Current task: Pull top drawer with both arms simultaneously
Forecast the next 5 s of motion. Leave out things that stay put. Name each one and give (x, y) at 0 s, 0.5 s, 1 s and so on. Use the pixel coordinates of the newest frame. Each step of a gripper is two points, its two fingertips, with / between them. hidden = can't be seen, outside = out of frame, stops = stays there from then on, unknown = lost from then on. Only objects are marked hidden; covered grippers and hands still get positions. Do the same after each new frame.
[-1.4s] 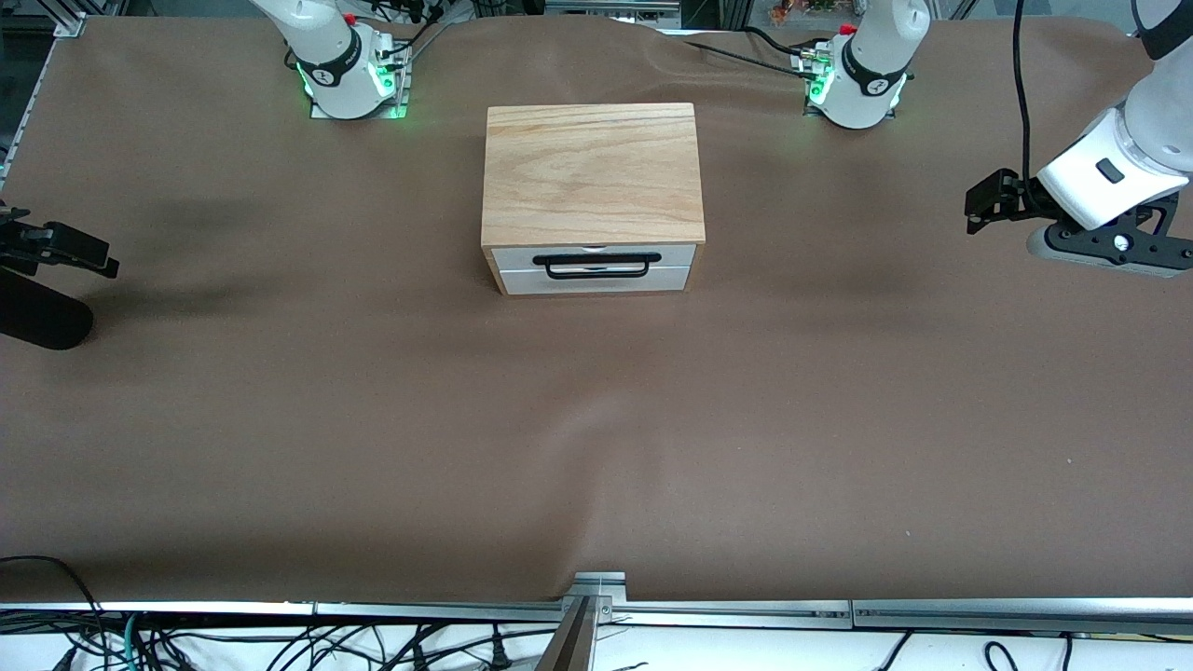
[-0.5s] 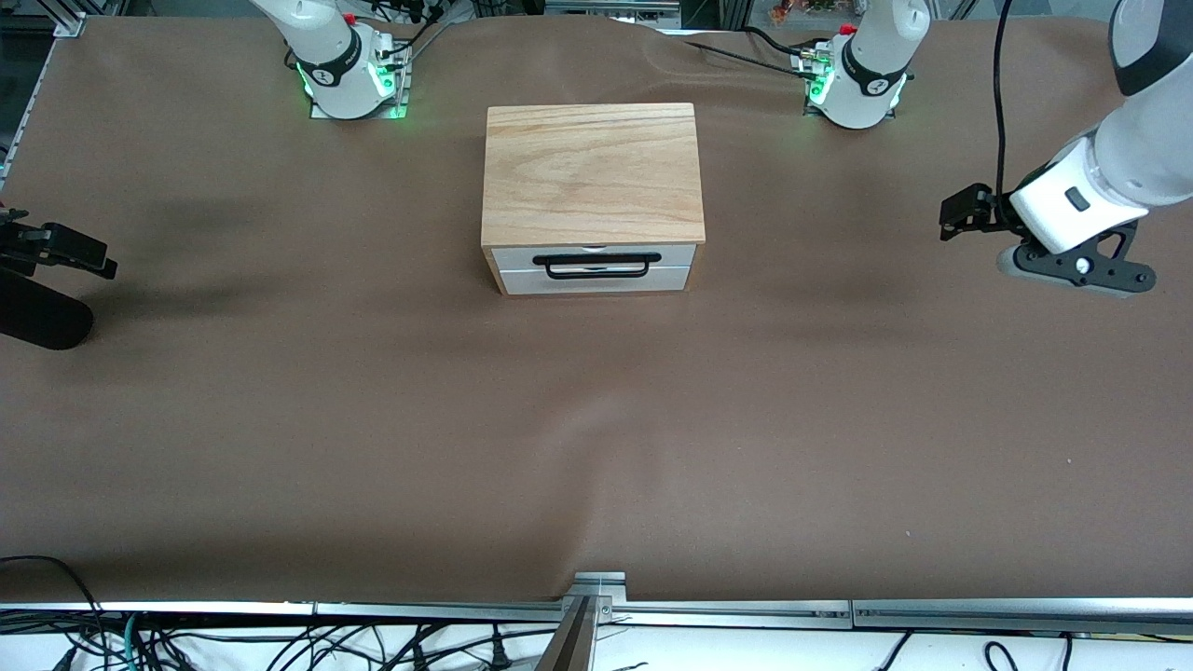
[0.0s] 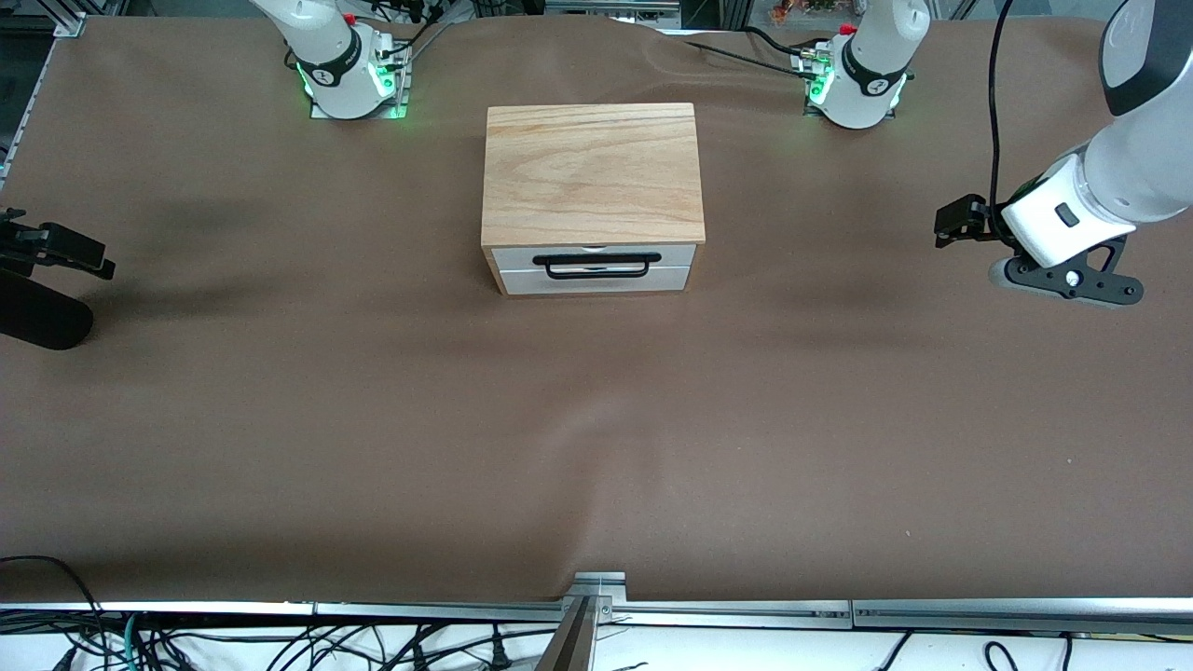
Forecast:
robot's left gripper: (941, 239)/(1012, 253) (954, 241)/(1027, 254) (988, 245)/(1060, 256) (997, 242)/(1069, 255) (1024, 221)/(1098, 232) (1002, 221)/(1070, 231) (943, 260)/(1003, 268) (886, 273)/(935, 278) (809, 279)/(840, 289) (738, 300)/(749, 319) (679, 273)/(685, 299)
robot's right gripper: (34, 270)/(108, 272) (33, 270)/(107, 273) (33, 270)/(107, 273) (33, 270)/(107, 273) (47, 273)/(119, 275) (170, 302)/(225, 297) (285, 313)/(310, 309) (384, 314)/(388, 299) (471, 296)/(467, 273) (531, 300)/(526, 274) (545, 307)/(542, 279)

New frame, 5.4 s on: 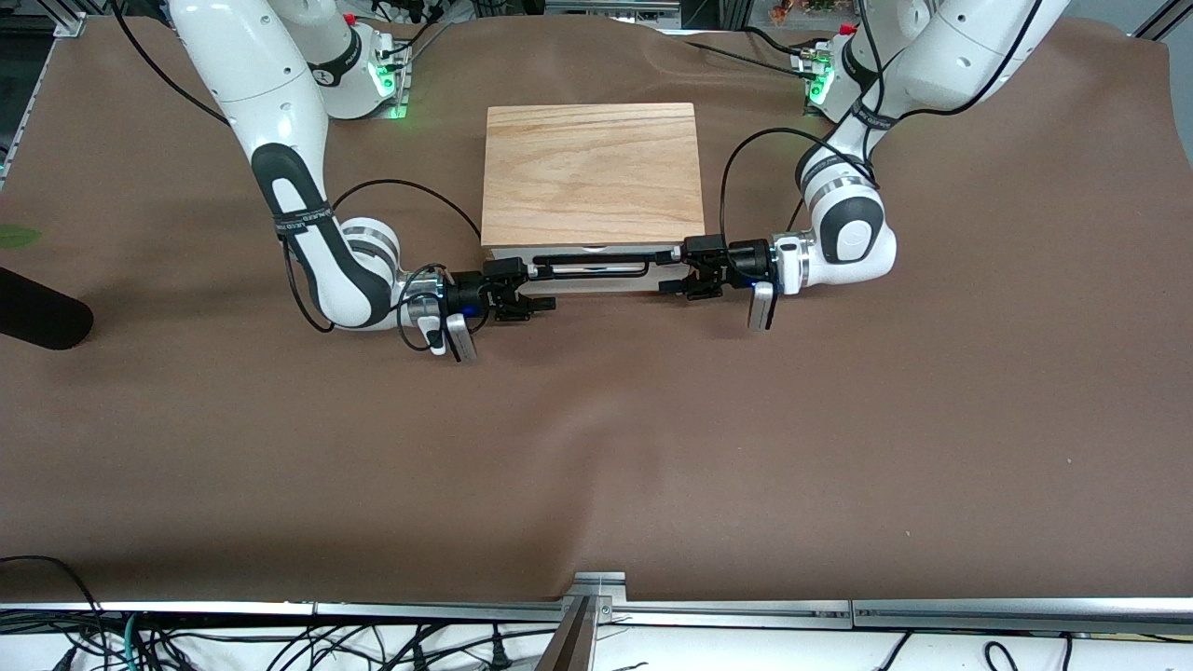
robot's left gripper: (655, 260)/(658, 287) (631, 258)/(632, 275) (629, 265)/(629, 273) (629, 267)/(629, 274) (629, 267)/(629, 271) (629, 267)/(629, 271) (630, 268)/(630, 272) (631, 273)/(631, 277) (632, 281)/(631, 284) (632, 289)/(632, 293) (633, 301)/(633, 304)
robot's right gripper: (558, 300)/(556, 271) (565, 298)/(564, 272) (571, 294)/(569, 269) (574, 290)/(573, 270) (573, 282)/(572, 261) (577, 268)/(576, 263) (577, 269)/(576, 264) (577, 274)/(577, 270) (578, 282)/(577, 277) (578, 290)/(578, 286) (579, 302)/(578, 298)

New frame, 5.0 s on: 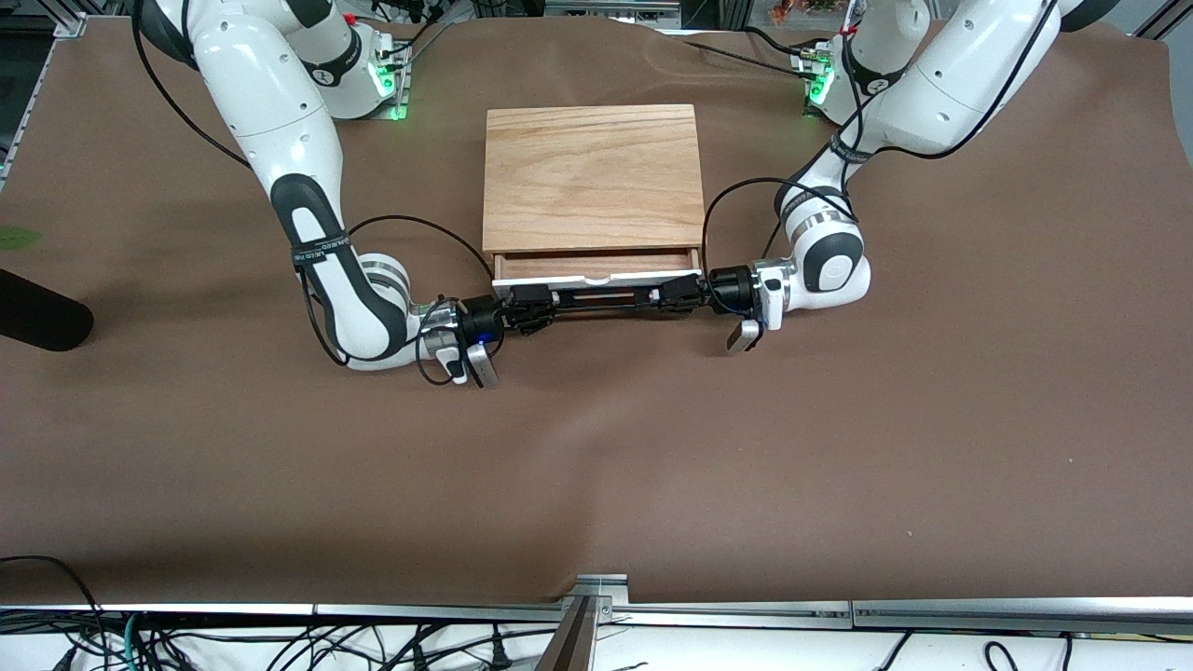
white top drawer with black handle: (596, 274) (597, 276) (598, 277) (598, 278) (598, 280) (599, 289) stops
robot's left gripper: (633, 300)/(633, 303) (634, 307)/(634, 310) (634, 307)/(634, 310) (634, 307)/(634, 310) (634, 307)/(634, 310) (636, 328)/(636, 331) stops
robot's right gripper: (579, 301)/(578, 297) (579, 308)/(579, 304) (579, 308)/(579, 304) (580, 307)/(579, 304) (580, 307)/(579, 304) (582, 330)/(582, 327) stops

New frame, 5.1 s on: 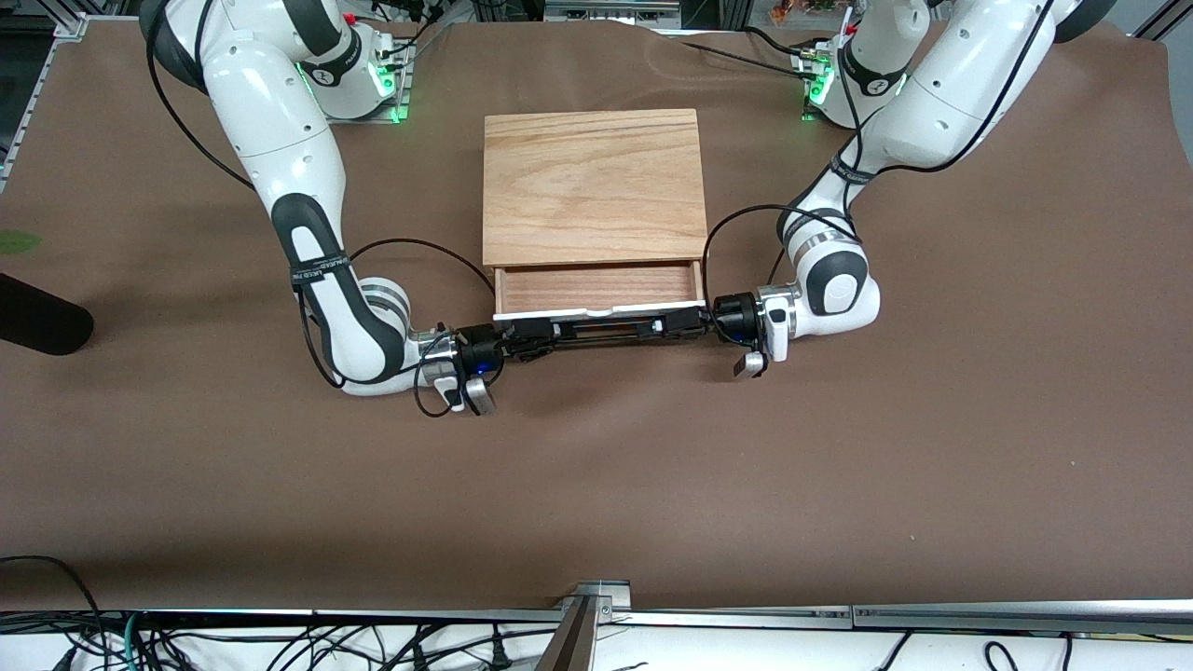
robot's left gripper: (636, 330)/(636, 333) (637, 324)/(637, 327) (669, 342)/(668, 347) (713, 342)/(715, 348) (826, 323)/(846, 333) (943, 238)/(991, 252) (1049, 207)/(1126, 216) (991, 201)/(1064, 211) (972, 195)/(1045, 208) (979, 191)/(1052, 203) (983, 197)/(1057, 199)
robot's right gripper: (580, 332)/(579, 330) (509, 401)/(508, 394) (512, 400)/(510, 385) (477, 413)/(483, 397) (399, 419)/(421, 402) (333, 410)/(368, 395) (279, 386)/(325, 377) (238, 358)/(293, 357) (118, 327)/(182, 332) (15, 284)/(91, 293) (31, 270)/(104, 277)

